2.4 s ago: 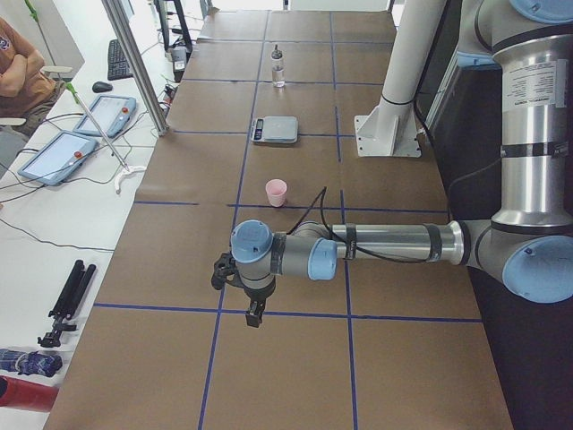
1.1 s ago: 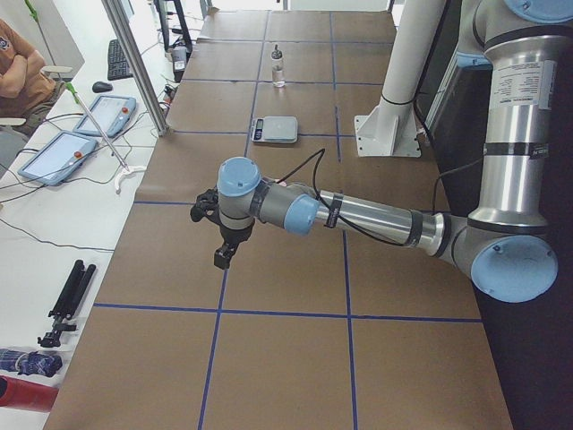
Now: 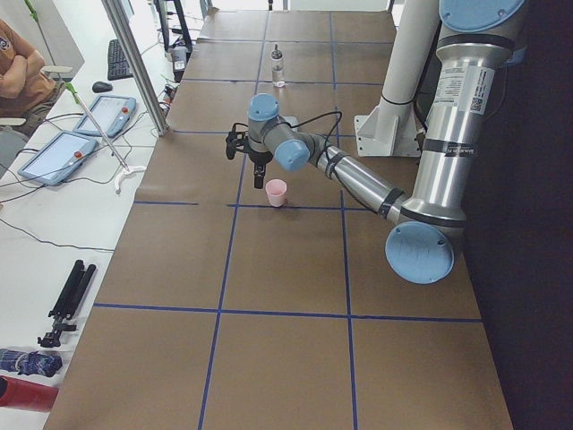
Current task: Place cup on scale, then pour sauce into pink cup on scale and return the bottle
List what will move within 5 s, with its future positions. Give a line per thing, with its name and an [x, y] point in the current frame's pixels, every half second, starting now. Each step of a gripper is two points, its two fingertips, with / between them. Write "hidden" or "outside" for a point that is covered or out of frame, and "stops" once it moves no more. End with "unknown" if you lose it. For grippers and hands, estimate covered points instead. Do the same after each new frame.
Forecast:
pink cup: [277, 193] [277, 193] [277, 193] [277, 193] [277, 193] [277, 193] [277, 193] [277, 191] [277, 188] [277, 178] [274, 157]
robot's left gripper: [258, 188]/[261, 166] [267, 191]/[267, 171] [272, 200]/[271, 181] [273, 204]/[273, 184] [275, 206]/[274, 187] [277, 206]/[277, 188] [277, 207]/[277, 188] [277, 205]/[277, 188] [278, 198]/[278, 195] [280, 187]/[280, 187] [280, 163]/[280, 162]

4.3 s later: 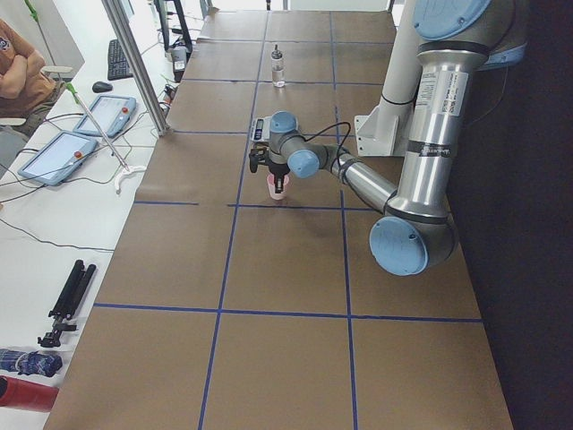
pink cup: [278, 186] [275, 165] [273, 143] [271, 123] [274, 115] [277, 112] [279, 116] stops
robot's left gripper: [279, 193]/[279, 192] [282, 174]/[282, 173] [277, 146]/[277, 145] [274, 129]/[274, 128] [279, 116]/[279, 116] [282, 115]/[282, 115] [283, 118]/[283, 118] [284, 121]/[283, 121] [284, 124]/[282, 119] [286, 124]/[281, 110] [292, 119]/[290, 102]

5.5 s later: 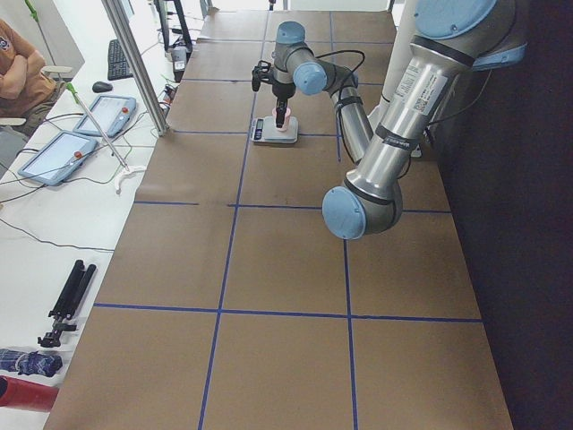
robot's left gripper: [279, 127]/[282, 109] [271, 136]/[276, 118] [270, 135]/[275, 116] [270, 135]/[275, 117] [270, 137]/[274, 119] [270, 142]/[274, 123] [270, 145]/[274, 127] stops
robot's right gripper: [273, 11]/[275, 4] [286, 19]/[290, 12] [304, 22]/[307, 15] [304, 29]/[308, 20] [302, 40]/[305, 29] [299, 45]/[302, 33] [298, 50]/[300, 40] [297, 59]/[299, 49] [295, 69]/[297, 59] [289, 69]/[292, 59] [286, 69]/[289, 59]

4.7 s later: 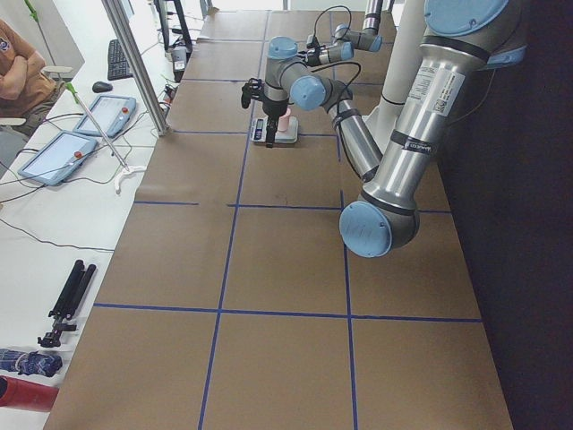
robot's right gripper: [287, 70]/[290, 59] [285, 70]/[288, 59] [282, 73]/[286, 63] [280, 72]/[284, 62] [276, 75]/[280, 64] [273, 74]/[278, 64] [272, 75]/[277, 64] [270, 74]/[274, 65] [266, 73]/[269, 66] [263, 70]/[265, 63] [264, 64]/[264, 55]

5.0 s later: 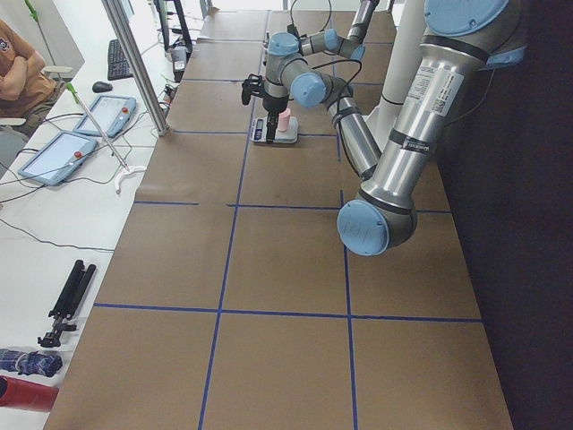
clear glass sauce bottle: [269, 51] [269, 50] hidden hidden hidden [275, 59] [277, 63] [278, 66] [278, 71] stops
robot's left gripper: [270, 144]/[272, 125] [269, 143]/[272, 125] [269, 144]/[272, 126] [254, 151]/[261, 134] [231, 171]/[245, 155] [212, 192]/[229, 176] [208, 200]/[225, 184] [207, 202]/[225, 186] [207, 205]/[224, 188] [205, 207]/[223, 191] [205, 210]/[222, 193]
robot's right gripper: [264, 64]/[264, 55] [265, 63]/[264, 52] [265, 62]/[263, 49] [267, 64]/[265, 51] [268, 67]/[266, 54] [270, 72]/[268, 57] [272, 72]/[270, 57] [273, 74]/[270, 59] [271, 79]/[268, 65] [269, 77]/[268, 63] [270, 73]/[269, 61]

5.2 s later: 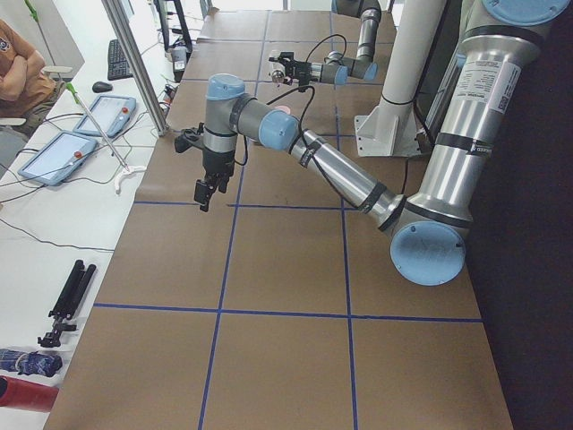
clear glass sauce bottle: [278, 76] [278, 77] [278, 77] [278, 76] [277, 73] [276, 68] [274, 62] [271, 56] [269, 50] stops
robot's left gripper: [205, 210]/[222, 193] [204, 213]/[221, 196] [201, 215]/[219, 198] [201, 214]/[218, 197] [200, 213]/[218, 196] [200, 212]/[218, 195] [199, 210]/[217, 193] [197, 207]/[215, 191] [196, 206]/[214, 190] [194, 203]/[212, 187] [194, 201]/[212, 185]
robot's right gripper: [270, 73]/[270, 61] [271, 73]/[271, 61] [270, 73]/[270, 61] [270, 74]/[270, 61] [270, 76]/[270, 62] [270, 79]/[269, 64] [267, 73]/[266, 59] [262, 65]/[262, 53] [260, 57]/[261, 47] [262, 55]/[264, 47] [263, 56]/[266, 49]

